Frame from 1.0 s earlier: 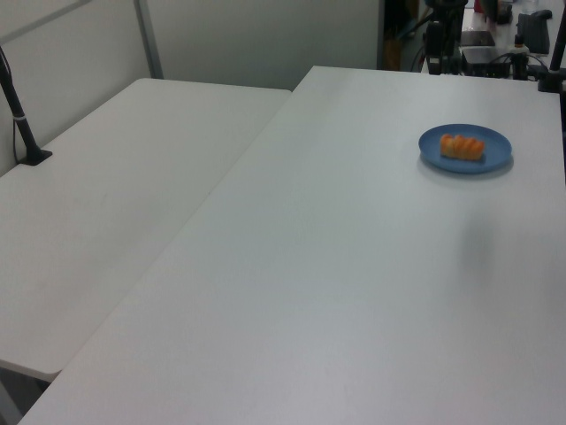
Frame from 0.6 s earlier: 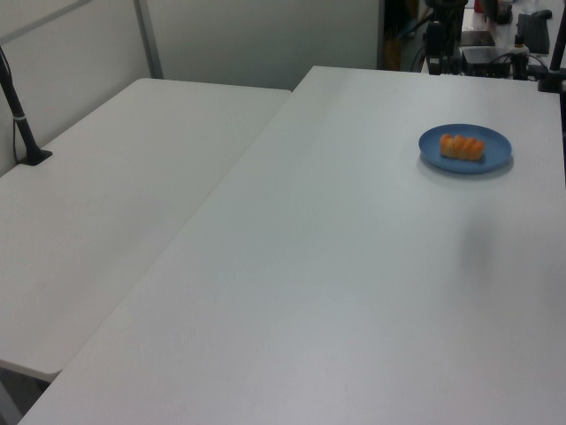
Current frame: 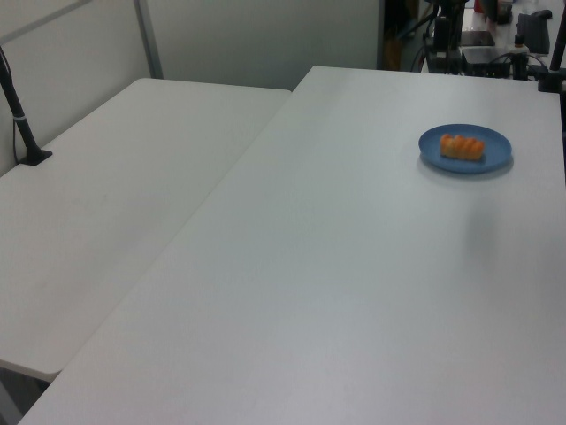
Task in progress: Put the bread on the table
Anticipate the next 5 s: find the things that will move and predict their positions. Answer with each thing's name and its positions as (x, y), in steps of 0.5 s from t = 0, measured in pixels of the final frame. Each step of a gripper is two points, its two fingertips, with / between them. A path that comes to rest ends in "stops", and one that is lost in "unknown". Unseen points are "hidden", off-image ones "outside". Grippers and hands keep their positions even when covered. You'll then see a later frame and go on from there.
golden bread roll: (462, 148) (462, 148) (462, 148) (462, 148) (462, 146) (463, 127) (468, 78) (444, 66) (405, 92) (350, 127) (304, 159)
gripper: (451, 50)/(441, 68) (466, 53)/(456, 69) (472, 98)/(464, 116) (469, 133)/(462, 152) (463, 147)/(459, 157) (462, 137)/(461, 143) (472, 79)/(469, 84) (449, 64)/(447, 69) (406, 94)/(403, 100) (352, 130)/(347, 137) (304, 162)/(298, 168)

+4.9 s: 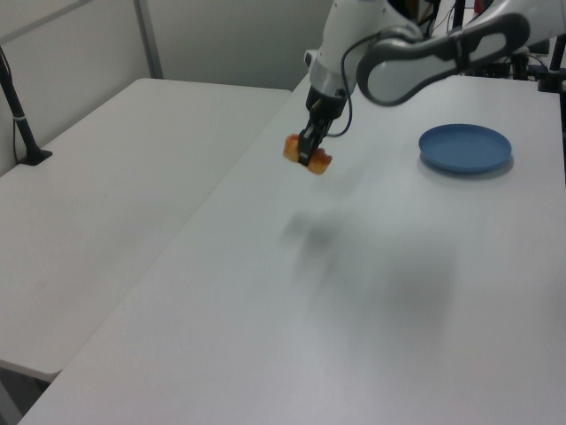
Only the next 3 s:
golden bread roll: (307, 154) (287, 188) (286, 207) stops
gripper: (310, 156)/(304, 162) (287, 190)/(280, 198) (290, 204)/(281, 215) (296, 201)/(281, 222) (295, 160)/(279, 180) (370, 103)/(355, 122) (438, 56)/(428, 74)

